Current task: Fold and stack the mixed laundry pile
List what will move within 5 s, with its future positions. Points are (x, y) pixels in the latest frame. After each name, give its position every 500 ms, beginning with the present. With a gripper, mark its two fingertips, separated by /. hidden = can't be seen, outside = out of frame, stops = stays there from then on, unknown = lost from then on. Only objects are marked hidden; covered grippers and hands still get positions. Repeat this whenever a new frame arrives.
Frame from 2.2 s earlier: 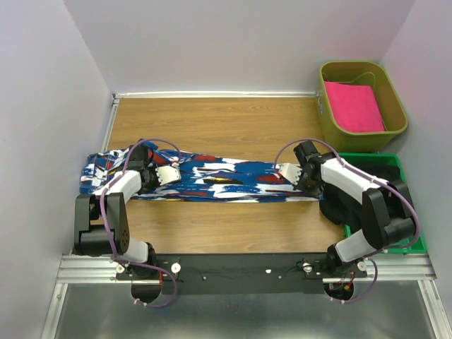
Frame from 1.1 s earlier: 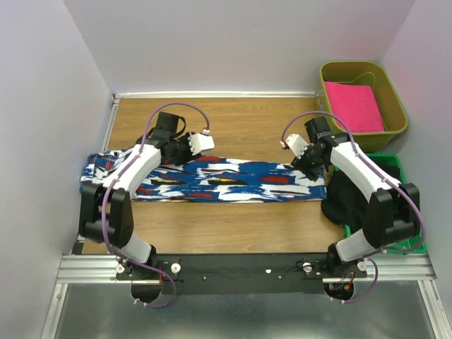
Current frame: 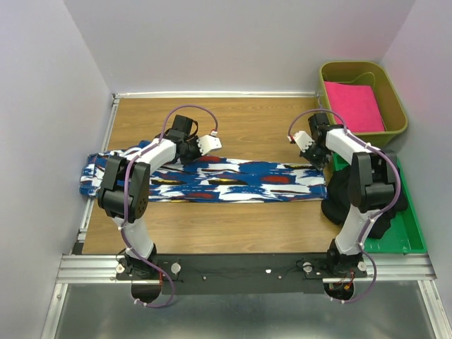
blue patterned trousers: (194, 178) (195, 176) (195, 176) (192, 174) (190, 173) (210, 173) (228, 178) (231, 182) (230, 183) stops
robot's left gripper: (193, 159)/(193, 159) (192, 157)/(193, 161) (200, 160)/(201, 163) (186, 169)/(187, 169) (184, 166)/(185, 169) (181, 157)/(186, 166) (182, 144)/(188, 154) (177, 166)/(178, 168) (184, 121)/(188, 131) (192, 149)/(194, 157) (186, 163)/(186, 163)
robot's right gripper: (319, 170)/(319, 170) (316, 168)/(324, 159) (311, 164)/(325, 159) (308, 172)/(324, 170) (308, 174)/(312, 174) (327, 164)/(327, 164) (368, 177)/(368, 177) (368, 177)/(368, 177) (367, 178)/(367, 178) stops

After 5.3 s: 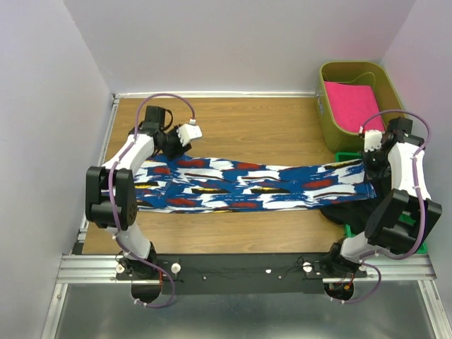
blue patterned trousers: (227, 186) (227, 186) (225, 185) (227, 179) (230, 175) (230, 175) (230, 175) (231, 175) (237, 174) (223, 172) (208, 173)
robot's left gripper: (179, 145)/(183, 155) (181, 146)/(187, 157) (181, 153)/(181, 153) (175, 139)/(175, 139) (169, 125)/(176, 137) (210, 176)/(211, 186) (229, 190)/(228, 194) (227, 189)/(227, 189) (219, 187)/(218, 197) (171, 155)/(177, 163) (143, 160)/(152, 167)
robot's right gripper: (366, 181)/(366, 181) (367, 181)/(367, 181) (366, 182)/(366, 182) (367, 185)/(367, 185) (369, 177)/(369, 177) (369, 178)/(369, 178) (369, 179)/(369, 179) (369, 179)/(369, 179) (374, 166)/(374, 166) (308, 155)/(308, 155) (231, 180)/(231, 180)

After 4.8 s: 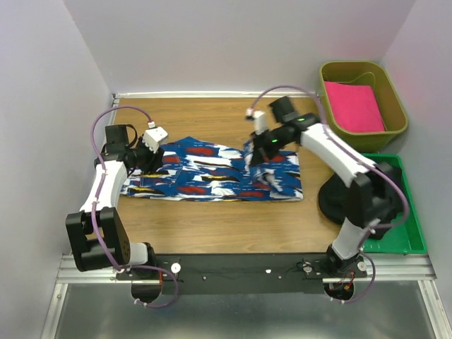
blue patterned trousers: (210, 172) (206, 173) (234, 170) (222, 170) (214, 171) (212, 171) (213, 171) (215, 171) (206, 186) (208, 183) (209, 181)
robot's left gripper: (155, 156)/(163, 164) (138, 165)/(146, 171) (141, 171)/(145, 174) (147, 180)/(147, 180) (148, 179)/(148, 179) (148, 178)/(148, 178) (126, 164)/(130, 166) (169, 177)/(171, 180) (175, 144)/(177, 147) (191, 163)/(193, 166) (179, 177)/(180, 177)
robot's right gripper: (253, 163)/(253, 163) (235, 181)/(235, 181) (261, 166)/(261, 166) (212, 150)/(212, 150) (170, 167)/(170, 167) (166, 176)/(166, 176) (170, 167)/(180, 160) (249, 160)/(255, 157) (231, 223)/(233, 219) (220, 171)/(224, 168) (223, 183)/(226, 182)

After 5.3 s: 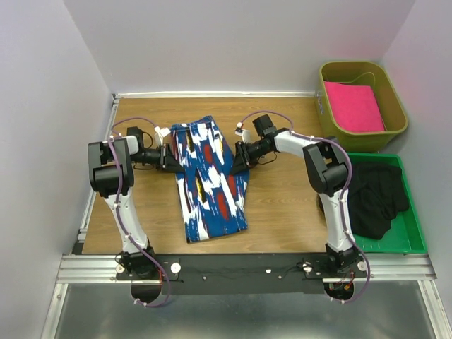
blue patterned trousers: (210, 180) (213, 177) (212, 175) (212, 175) (214, 174) (215, 177) (218, 195) (219, 207) (222, 214) (223, 221) (226, 218)
robot's left gripper: (183, 170)/(183, 170) (191, 162)/(192, 162) (179, 158)/(185, 166) (205, 205)/(201, 224) (213, 222)/(210, 232) (226, 211)/(226, 211) (230, 224)/(230, 224) (234, 234)/(234, 234) (237, 246)/(237, 246) (239, 232)/(239, 232) (216, 188)/(216, 188)
robot's right gripper: (232, 174)/(235, 174) (228, 174)/(231, 173) (214, 175)/(216, 174) (214, 175)/(217, 174) (214, 175)/(217, 174) (215, 190)/(217, 189) (217, 159)/(222, 154) (206, 159)/(212, 153) (205, 156)/(211, 149) (198, 176)/(199, 175) (204, 183)/(204, 182)

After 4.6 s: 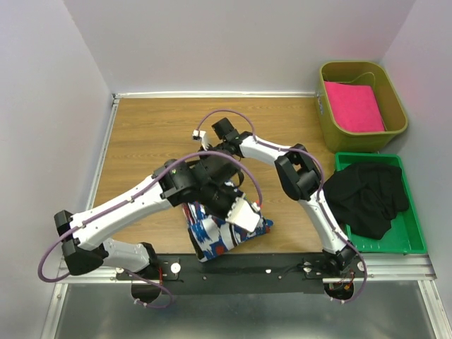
blue patterned trousers: (223, 222) (225, 217) (224, 213) (223, 208) (223, 208) (222, 207) (218, 177) (217, 177) (220, 169) stops
robot's left gripper: (236, 216)/(236, 216) (215, 184)/(215, 184) (217, 177)/(217, 177) (213, 158)/(213, 163) (202, 173)/(204, 179) (196, 183)/(198, 186) (185, 174)/(189, 181) (190, 145)/(192, 150) (186, 145)/(187, 146) (208, 179)/(209, 181) (202, 191)/(203, 190)
robot's right gripper: (199, 178)/(200, 177) (204, 183)/(204, 182) (204, 183)/(204, 182) (212, 164)/(218, 158) (238, 157)/(243, 153) (240, 213)/(244, 209) (240, 156)/(247, 150) (234, 183)/(239, 176) (237, 177)/(243, 172) (220, 181)/(224, 181) (225, 200)/(228, 202)

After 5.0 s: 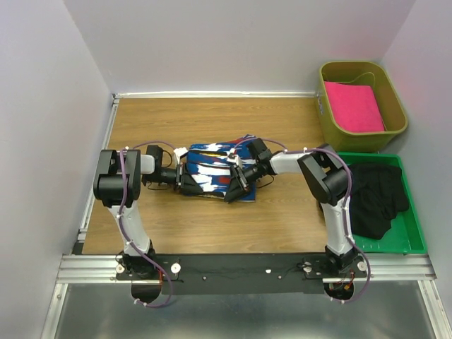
blue patterned trousers: (221, 169) (222, 168) (229, 159) (247, 136) (261, 123) (270, 117) stops
robot's left gripper: (202, 191)/(203, 190) (187, 161)/(194, 169) (197, 175)/(199, 193) (229, 151)/(230, 154) (246, 134)/(247, 136) (255, 122)/(258, 130) (246, 105)/(253, 127) (233, 149)/(238, 169) (231, 148)/(237, 168) stops
robot's right gripper: (225, 200)/(228, 202) (233, 180)/(240, 179) (257, 159)/(270, 156) (283, 148)/(297, 148) (292, 142)/(306, 143) (298, 127)/(313, 127) (334, 171)/(358, 165) (378, 193)/(400, 191) (388, 179)/(408, 175) (382, 171)/(400, 166) (390, 168)/(390, 168)

